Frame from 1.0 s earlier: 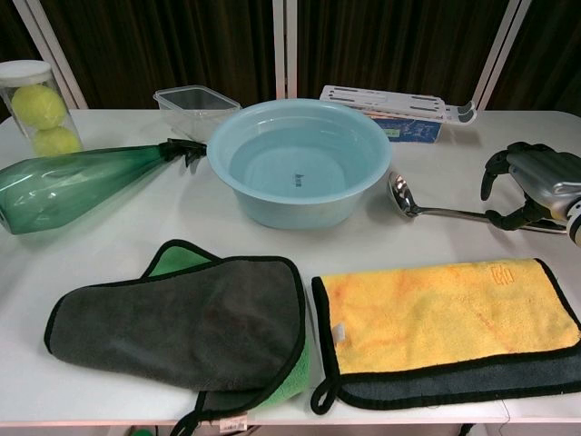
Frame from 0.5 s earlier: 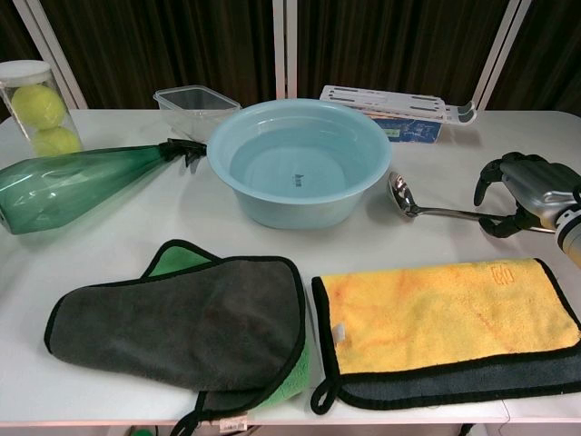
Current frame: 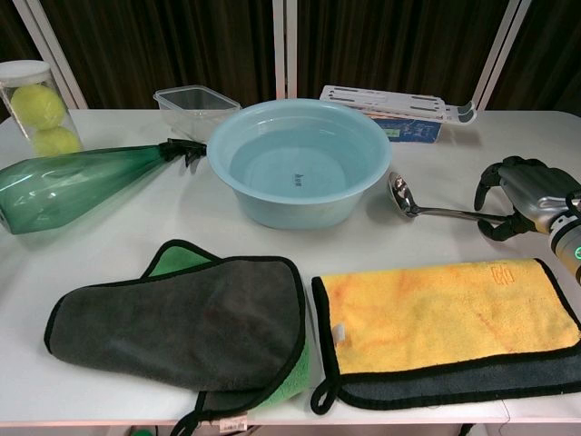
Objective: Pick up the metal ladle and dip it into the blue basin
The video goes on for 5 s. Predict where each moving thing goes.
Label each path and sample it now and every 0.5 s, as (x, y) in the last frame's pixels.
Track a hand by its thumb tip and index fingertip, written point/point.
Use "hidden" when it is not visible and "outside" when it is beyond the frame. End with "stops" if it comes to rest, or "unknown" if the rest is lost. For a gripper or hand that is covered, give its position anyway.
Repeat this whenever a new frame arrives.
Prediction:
metal ladle: (463, 211) (464, 211) (461, 200) (471, 168) (479, 126) (436, 102) (373, 111) (336, 139) (314, 157) (313, 159) (314, 152)
five-fingered robot hand: (480, 222)/(478, 209) (481, 222)/(479, 214) (486, 208)/(485, 201) (511, 172)/(511, 164) (526, 134)/(526, 125) (488, 106)/(486, 97) (424, 105)/(421, 95) (380, 123)/(376, 113) (357, 139)/(354, 130) (356, 141)/(353, 133) (359, 130)/(355, 122)

